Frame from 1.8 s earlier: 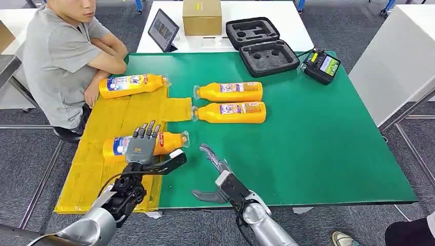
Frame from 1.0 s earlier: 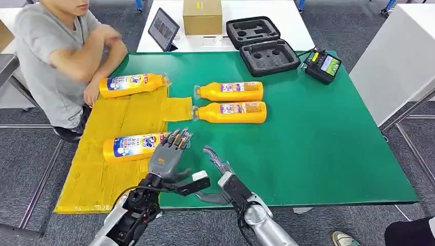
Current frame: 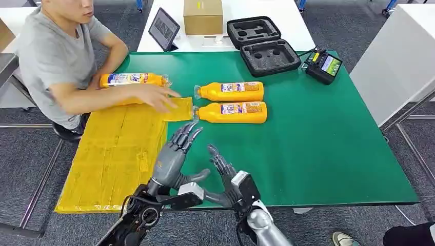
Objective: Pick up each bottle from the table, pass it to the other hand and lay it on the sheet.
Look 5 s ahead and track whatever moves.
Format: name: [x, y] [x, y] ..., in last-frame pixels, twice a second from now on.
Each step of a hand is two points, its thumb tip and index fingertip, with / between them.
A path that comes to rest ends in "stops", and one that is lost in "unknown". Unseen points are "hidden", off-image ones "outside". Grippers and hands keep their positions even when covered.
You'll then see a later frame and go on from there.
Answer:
orange detergent bottle: [230, 113] [233, 169] [233, 169] [232, 169] [232, 169] [232, 168] [232, 164] [233, 161] stops
orange detergent bottle: [230, 92] [230, 92] [229, 118] [229, 138] [228, 138] [228, 138] [228, 138] [227, 138] [226, 139] stops
left robot hand: [210, 171]/[203, 128] [207, 179]/[200, 135] [213, 183]/[206, 138] [218, 186]/[210, 141] [219, 186]/[211, 141] [220, 185]/[212, 140] [224, 183]/[215, 139] [224, 183]/[219, 140] [225, 184]/[222, 140] [228, 183]/[225, 138] [229, 182]/[226, 137]
right robot hand: [200, 191]/[209, 147] [219, 172]/[251, 134] [224, 173]/[245, 134] [228, 176]/[238, 137] [229, 185]/[233, 147] [236, 184]/[237, 147] [241, 180]/[239, 147] [242, 176]/[240, 148] stops
human hand (person's right) on the left: [180, 96]/[177, 107] [198, 159]/[203, 171] [208, 142]/[209, 152] [216, 128]/[213, 138] outside [91, 4]/[86, 7] [93, 6]/[89, 10] [96, 10]/[91, 15] [93, 18]/[87, 24] [85, 26]/[79, 32] [85, 27]/[78, 32]

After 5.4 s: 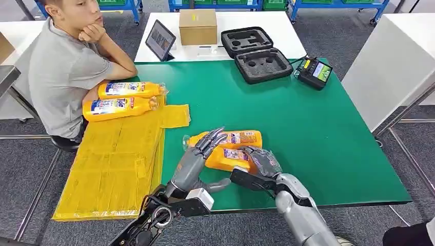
orange detergent bottle: [233, 160] [229, 156] [225, 151] [223, 147] [222, 143] [213, 145] [205, 147] [202, 147] [201, 149] stops
left robot hand: [230, 180]/[227, 136] [198, 159]/[165, 119] [165, 138]/[104, 102] [169, 140]/[109, 103] [199, 158]/[160, 116] [206, 164]/[175, 121] [212, 168]/[181, 133] [214, 165]/[182, 134] [217, 163]/[184, 137] [220, 161]/[186, 141] [221, 159]/[188, 139]
right robot hand: [243, 174]/[239, 148] [237, 174]/[240, 148] [231, 175]/[240, 148] [227, 172]/[238, 144] [223, 168]/[235, 137] [218, 171]/[226, 139] [212, 175]/[219, 141] [208, 178]/[216, 143] [204, 181]/[217, 148] [200, 184]/[218, 154] [198, 186]/[219, 155]
human hand (person's right) on the left: [86, 29]/[80, 35] [85, 26]/[79, 32] [85, 23]/[78, 28] [84, 21]/[77, 27] stops

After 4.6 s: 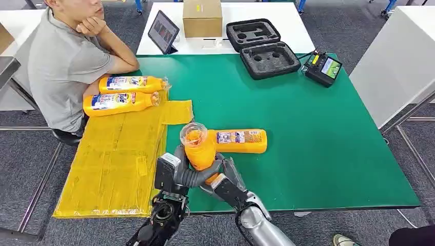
orange detergent bottle: [200, 152] [203, 152] [203, 152] [194, 152] [179, 151] [162, 152] [153, 157] [145, 157] [141, 154] [145, 148] [147, 145]
left robot hand: [220, 161]/[186, 141] [221, 158]/[188, 139] [221, 157]/[189, 138] [212, 158]/[182, 136] [190, 163]/[183, 131] [173, 166]/[179, 131] [167, 170]/[173, 138] [162, 170]/[166, 138] [159, 169]/[163, 137] [163, 166]/[166, 133] [170, 167]/[172, 132]
right robot hand: [200, 184]/[218, 154] [197, 186]/[220, 155] [196, 185]/[220, 156] [196, 184]/[213, 145] [198, 188]/[213, 143] [198, 191]/[214, 146] stops
human hand (person's right) on the left: [83, 21]/[76, 26] [82, 19]/[75, 24] [84, 13]/[79, 18] [83, 13]/[78, 18] [84, 12]/[78, 18] [83, 14]/[77, 19] [80, 19]/[73, 25] [80, 21]/[73, 26] [80, 22]/[74, 28] [82, 23]/[75, 29] [92, 29]/[89, 34]

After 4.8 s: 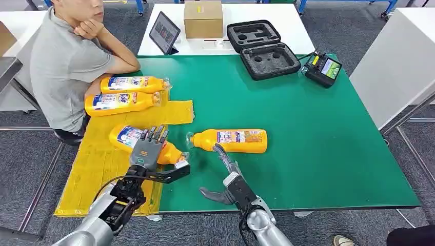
orange detergent bottle: [148, 145] [147, 145] [146, 146] [140, 142] [114, 126] stops
left robot hand: [165, 165]/[168, 131] [177, 170]/[178, 132] [188, 175]/[187, 133] [194, 182]/[192, 136] [196, 178]/[192, 133] [201, 174]/[197, 132] [202, 170]/[198, 128] [203, 169]/[200, 127] [205, 168]/[203, 126] stops
right robot hand: [200, 189]/[213, 146] [202, 188]/[216, 146] [204, 187]/[218, 146] [212, 181]/[224, 141] [239, 159]/[241, 124] [250, 146]/[252, 109] [247, 148]/[247, 113] [245, 151]/[244, 119] [245, 153]/[241, 126] [245, 154]/[241, 128] [245, 154]/[241, 129]
human hand (person's right) on the left: [82, 24]/[75, 29] [107, 37]/[108, 42] [132, 49]/[141, 55] [131, 123]/[124, 133] [101, 96]/[97, 102] [96, 16]/[102, 14] [92, 5]/[95, 1] [94, 9]/[97, 4] [97, 13]/[99, 7] stops

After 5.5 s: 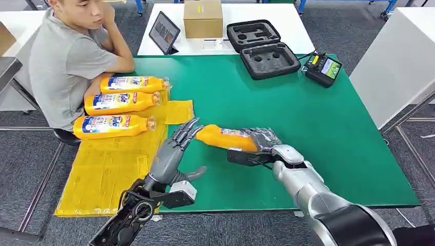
orange detergent bottle: [230, 139] [222, 130] [222, 129] [213, 131] [205, 134] [200, 136] [196, 138] [196, 141] [200, 143] [203, 144] [203, 144]
left robot hand: [206, 168]/[203, 126] [200, 159]/[187, 116] [179, 136]/[140, 95] [190, 141]/[157, 105] [199, 146]/[172, 115] [205, 148]/[177, 124] [209, 149]/[181, 132] [210, 151]/[183, 134] [213, 152]/[185, 134] [217, 154]/[190, 131] [215, 156]/[193, 128]
right robot hand: [246, 154]/[241, 130] [237, 149]/[240, 128] [235, 154]/[239, 130] [225, 160]/[231, 133] [216, 166]/[224, 136] [211, 168]/[218, 139] [207, 171]/[214, 141] [206, 175]/[214, 144] [202, 181]/[216, 148] [199, 188]/[216, 153] [198, 190]/[215, 154]
human hand (person's right) on the left: [102, 8]/[103, 3] [107, 2]/[111, 0] stops

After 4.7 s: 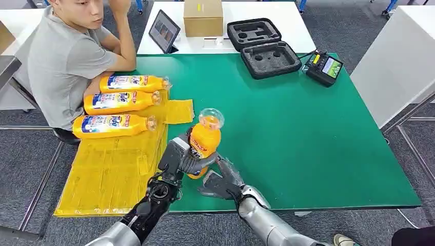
orange detergent bottle: [204, 143] [203, 145] [184, 147] [167, 147] [153, 146] [148, 149] [145, 149] [146, 150] [150, 152] stops
left robot hand: [217, 155]/[192, 128] [214, 156]/[194, 127] [184, 160]/[194, 133] [170, 160]/[180, 134] [160, 159]/[168, 133] [156, 162]/[164, 136] [153, 161]/[162, 136] [156, 162]/[161, 134] [167, 167]/[169, 136] [187, 164]/[182, 128] [190, 158]/[183, 120]
right robot hand: [198, 190]/[215, 156] [198, 190]/[214, 153] [203, 192]/[219, 158] [205, 192]/[216, 155] [207, 192]/[216, 154] [207, 191]/[217, 153] [207, 191]/[216, 153] [207, 191]/[216, 153] [207, 191]/[215, 153] [207, 194]/[214, 155] [208, 194]/[217, 156]

